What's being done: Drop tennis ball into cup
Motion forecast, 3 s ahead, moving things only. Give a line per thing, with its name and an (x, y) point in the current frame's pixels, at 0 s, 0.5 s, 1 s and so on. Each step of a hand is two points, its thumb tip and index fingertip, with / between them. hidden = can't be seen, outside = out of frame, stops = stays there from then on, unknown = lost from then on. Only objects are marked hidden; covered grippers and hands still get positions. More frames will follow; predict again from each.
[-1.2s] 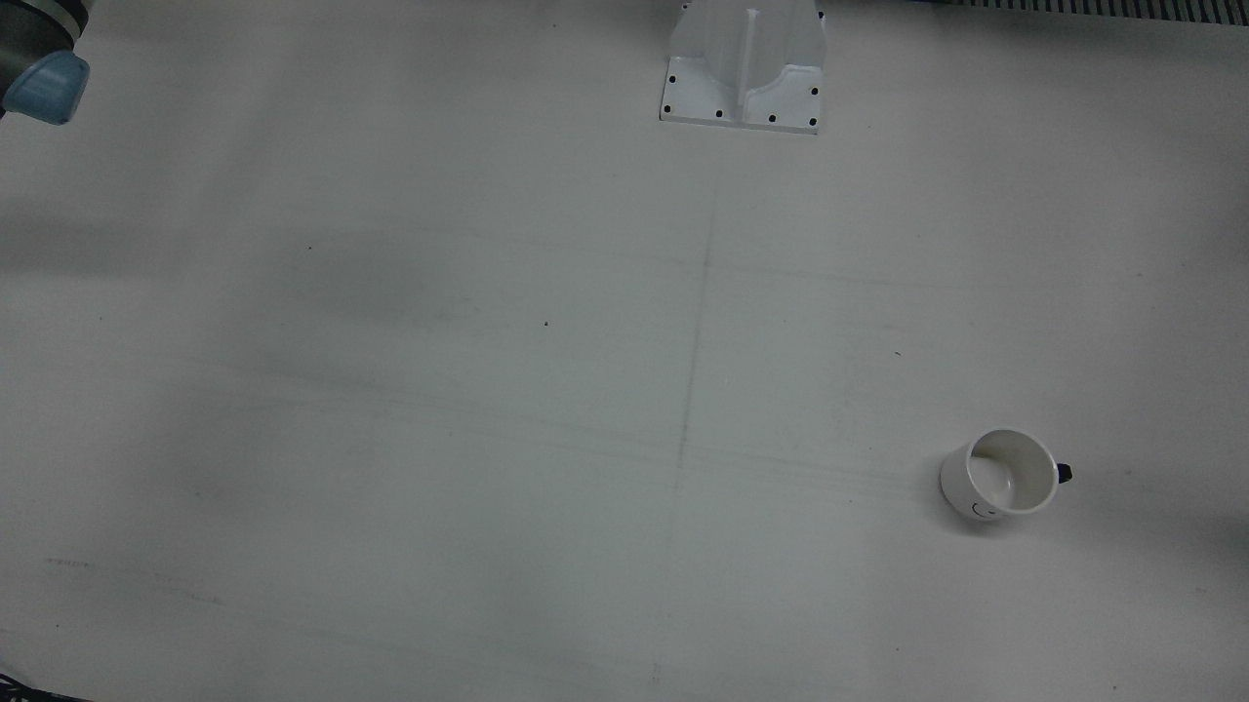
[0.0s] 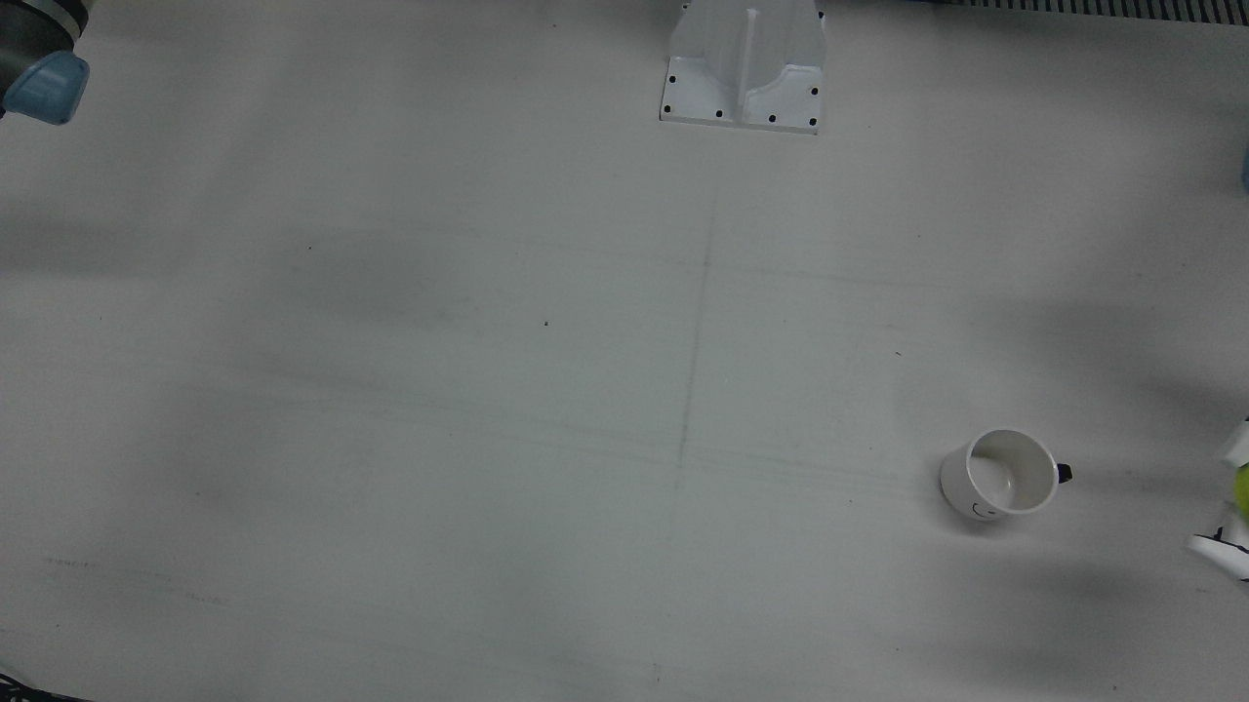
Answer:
yellow-green tennis ball: (1247, 493) (1201, 464) (1153, 434) (1102, 444) (1051, 461) (999, 479) (999, 484)
five-fingered robot hand: (1224, 458)/(1189, 542) (1164, 430)/(1118, 509) (1104, 402)/(1048, 475) (1093, 386)/(1044, 492) (1090, 372)/(1052, 519) (1087, 357)/(1061, 545) outside

